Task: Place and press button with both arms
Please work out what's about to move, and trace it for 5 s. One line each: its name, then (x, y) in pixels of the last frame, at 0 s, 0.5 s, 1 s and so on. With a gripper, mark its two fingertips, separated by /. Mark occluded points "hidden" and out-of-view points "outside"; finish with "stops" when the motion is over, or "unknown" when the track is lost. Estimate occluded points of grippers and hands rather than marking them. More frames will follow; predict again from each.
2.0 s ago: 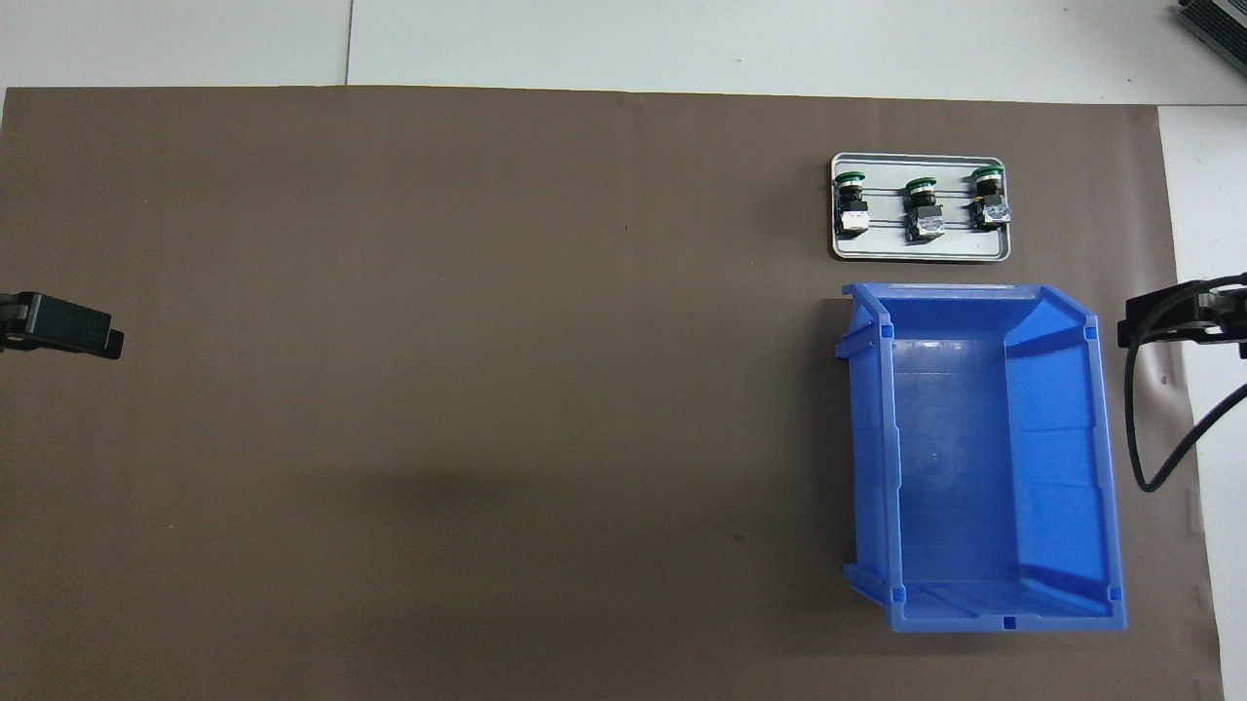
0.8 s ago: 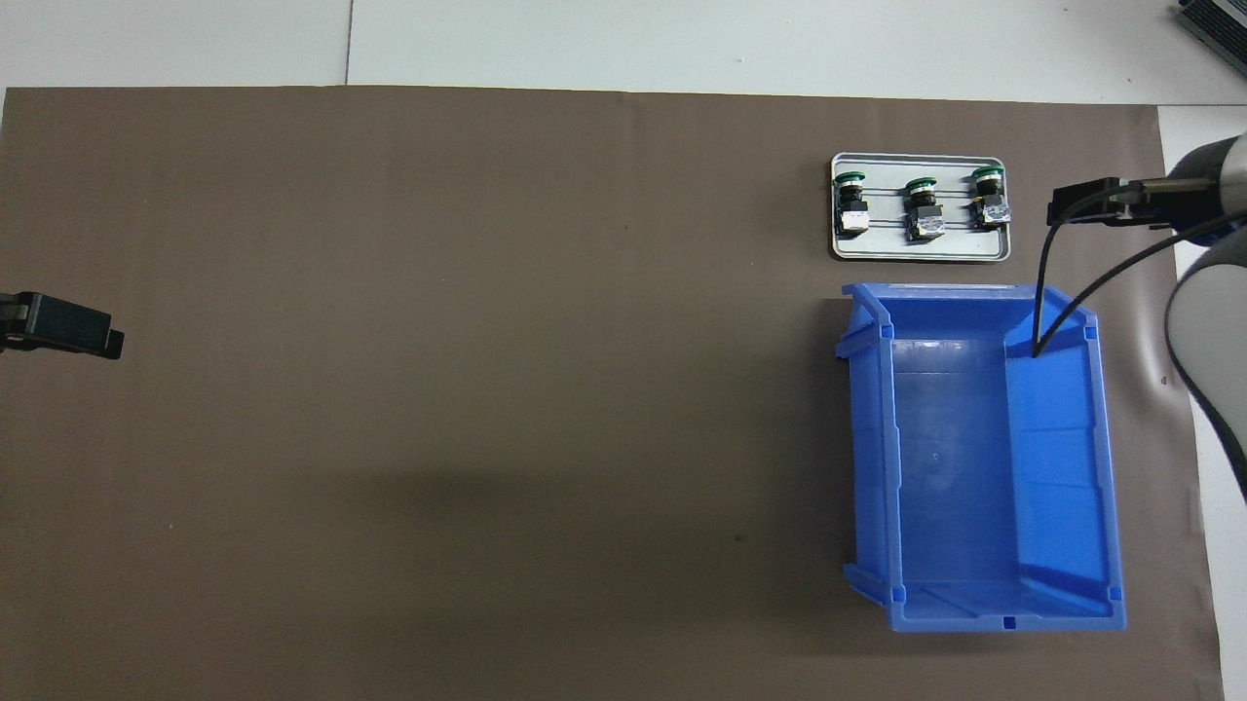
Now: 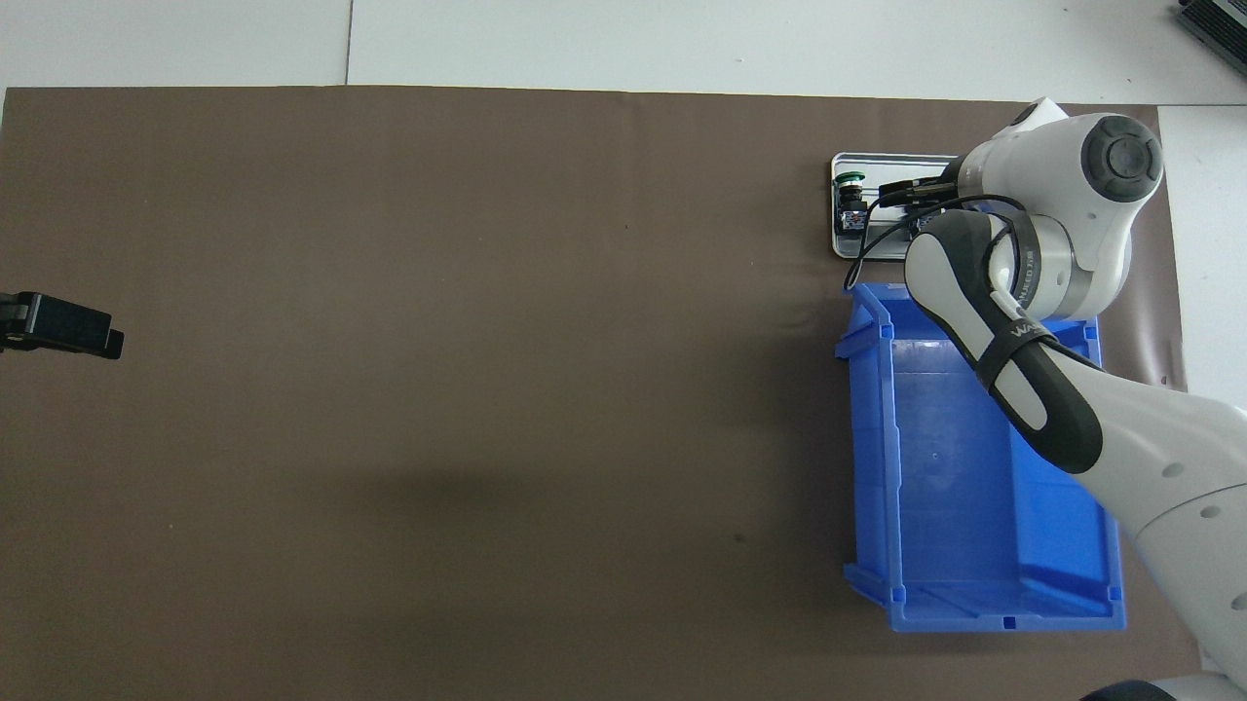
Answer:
green push button: (924, 210) (924, 210) (914, 208) (853, 194) (792, 180) (638, 263) (514, 344) (497, 369) (484, 387) stops
robot's left gripper: (107, 344)/outside (107, 344)/outside (107, 344)/outside (107, 344)/outside (107, 344)/outside (107, 344)/outside (107, 344)/outside (107, 344)/outside (107, 344)/outside (133, 330)/(23, 319) (218, 355)/(133, 301)
robot's right gripper: (952, 194)/(888, 198) (955, 205)/(893, 210) (937, 208)/(908, 210) (963, 144)/(931, 136) (839, 172)/(819, 137) (604, 304)/(602, 266) (489, 376)/(491, 343) (488, 391)/(488, 360) (478, 407)/(477, 376) (481, 411)/(468, 343) (612, 321)/(572, 251)

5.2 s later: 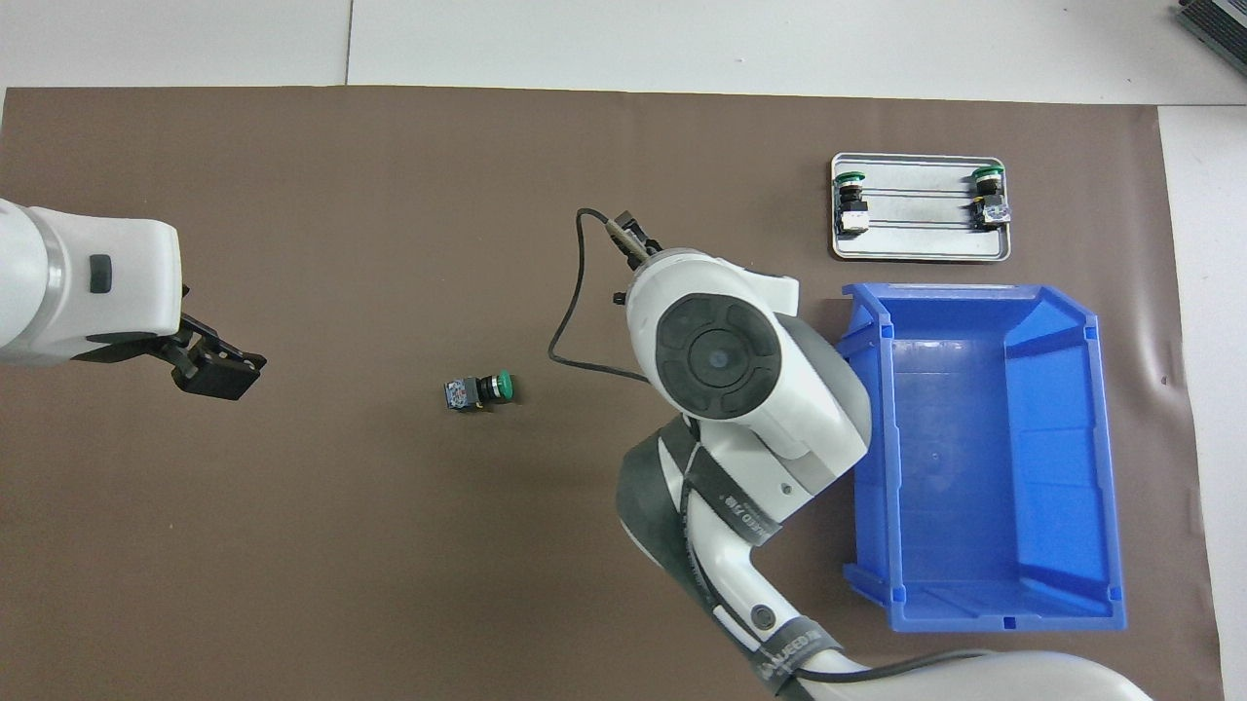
green push button: (479, 391) (479, 391) (479, 391) hidden hidden hidden hidden hidden hidden (378, 325) (391, 345)
robot's left gripper: (250, 362)/(177, 297) (317, 397)/(289, 310) (421, 405)/(405, 326) (472, 405)/(454, 334) (495, 397)/(475, 332) (514, 405)/(496, 345) (517, 411)/(502, 357) (512, 398)/(504, 370) (508, 363)/(498, 334) (415, 341)/(405, 313) (400, 356)/(391, 330)
robot's right gripper: (690, 305)/(640, 241) (937, 257)/(855, 222) (1149, 294)/(1045, 270) outside/(1177, 316) outside/(1149, 330) outside/(1134, 329) (1216, 340)/(1104, 326) stops

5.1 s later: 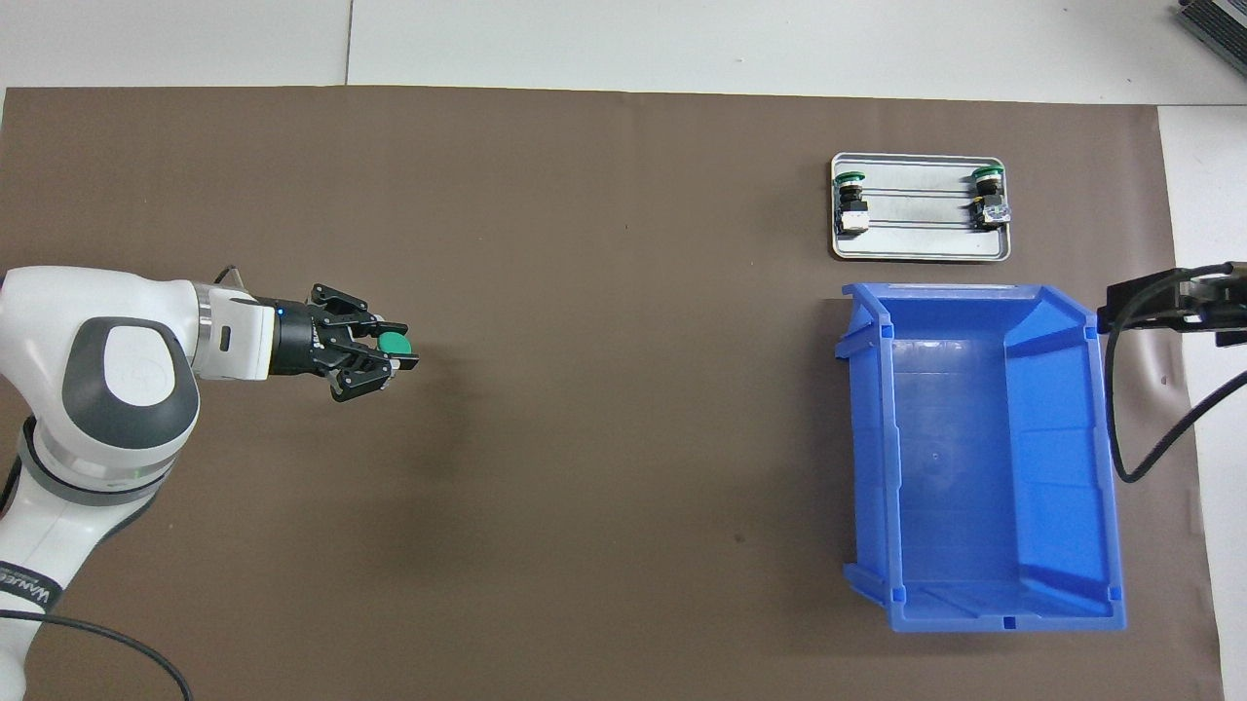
green push button: (394, 349) (415, 367) (436, 386) (453, 403) (444, 413) (435, 424) (431, 427) stops
robot's left gripper: (410, 357)/(400, 331) (457, 363)/(444, 336) (478, 382)/(465, 354) (468, 409)/(457, 380) (461, 432)/(450, 402) (444, 434)/(423, 385) (437, 432)/(416, 384) (377, 432)/(362, 384) (345, 423)/(335, 376) (273, 393)/(266, 358) (258, 352)/(258, 351)

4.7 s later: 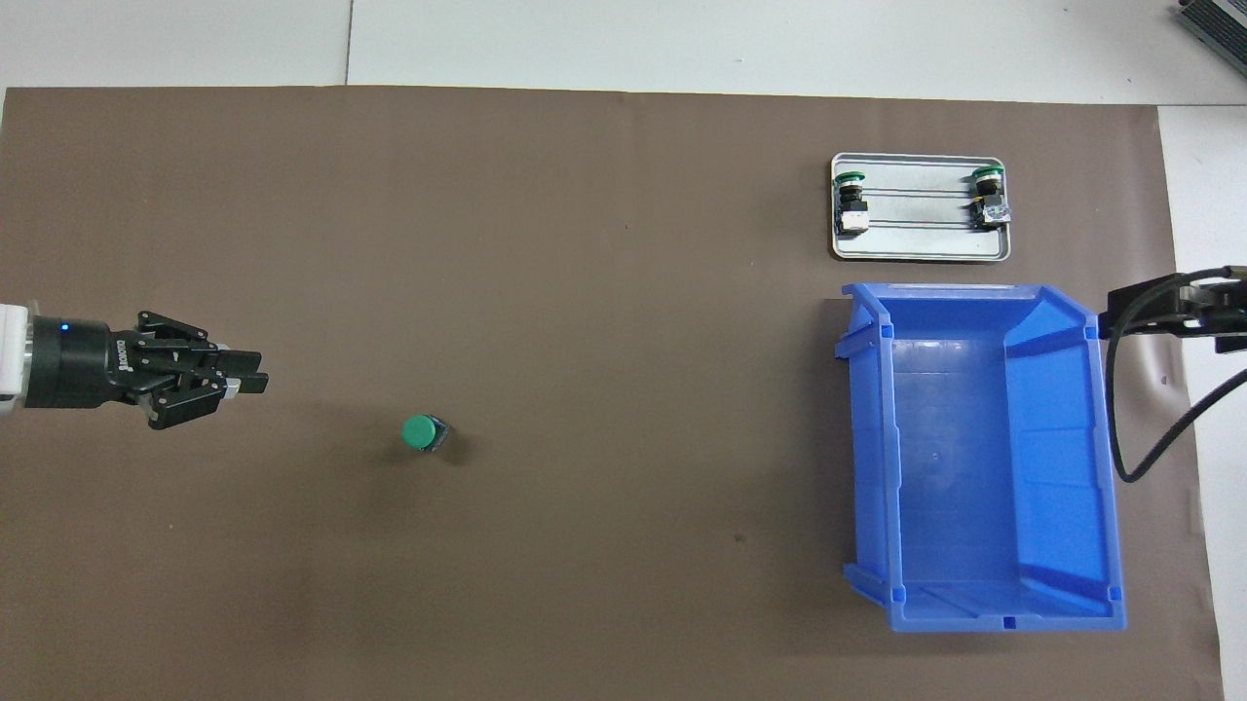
robot's left gripper: (261, 383)/(253, 360) (268, 341)/(268, 341) (324, 359)/(324, 359) (391, 407)/(390, 407) (410, 422)/(409, 422) (411, 421)/(410, 421) (405, 414)/(402, 414) (333, 356)/(280, 350) (174, 309)/(71, 298) (107, 305)/outside (126, 341)/(17, 329)
robot's right gripper: (1218, 340)/(1108, 327) (1218, 340)/(1107, 327) (1217, 340)/(1107, 328) (1216, 343)/(1107, 331) (1215, 346)/(1105, 333) (1215, 346)/(1105, 334) (1215, 346)/(1105, 334) (1198, 338)/(1088, 328) (917, 303)/(821, 282) (590, 347)/(518, 305) (468, 397)/(401, 359)

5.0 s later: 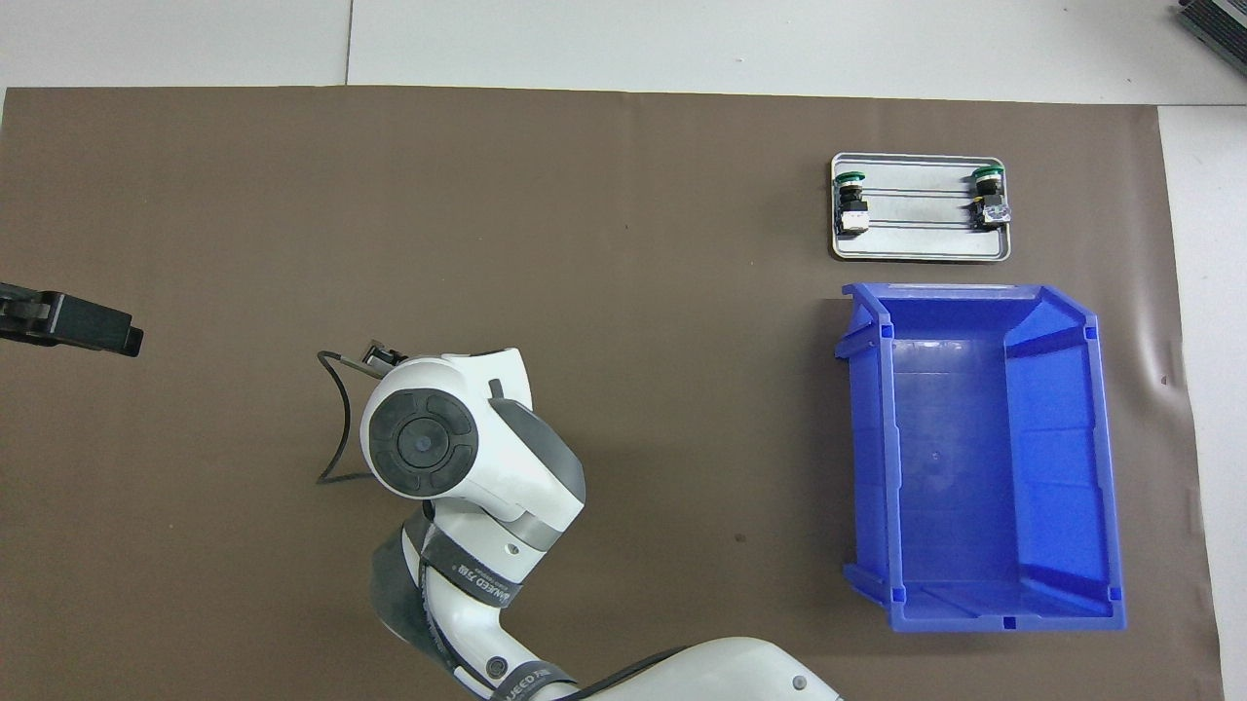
green push button: hidden hidden hidden hidden hidden hidden hidden hidden (993, 298) (965, 339) (944, 373)
robot's right gripper: (467, 398)/(400, 360) (451, 432)/(385, 398) (458, 438)/(393, 406) (447, 436)/(398, 411) (450, 442)/(403, 420) (440, 426)/(416, 415) (491, 341)/(465, 328) (729, 266)/(697, 254) (1021, 310)/(991, 307) (973, 367)/(948, 366) (954, 375)/(930, 373)

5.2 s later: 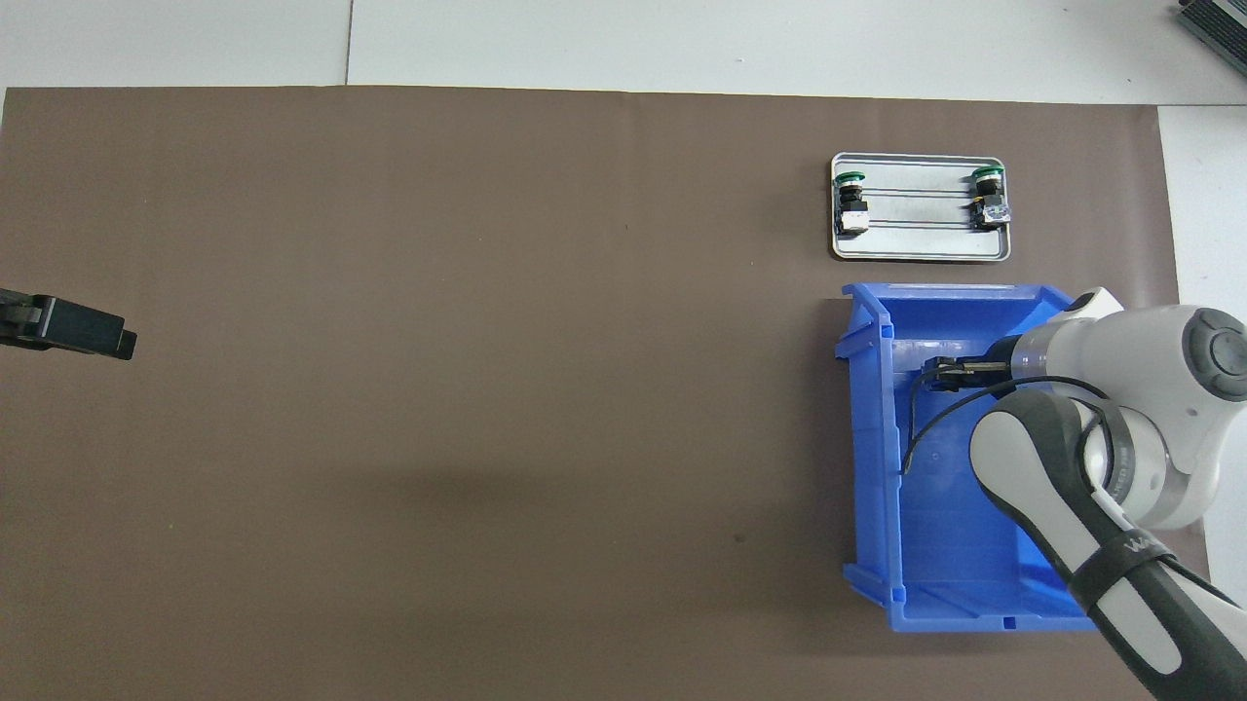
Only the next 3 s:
robot's right gripper: (952, 377)/(928, 375) (970, 375)/(907, 371) (1044, 332)/(966, 327) (1227, 317)/(1120, 306) (1230, 307)/(1124, 289) (1240, 307)/(1125, 295) (1209, 303)/(1094, 296)

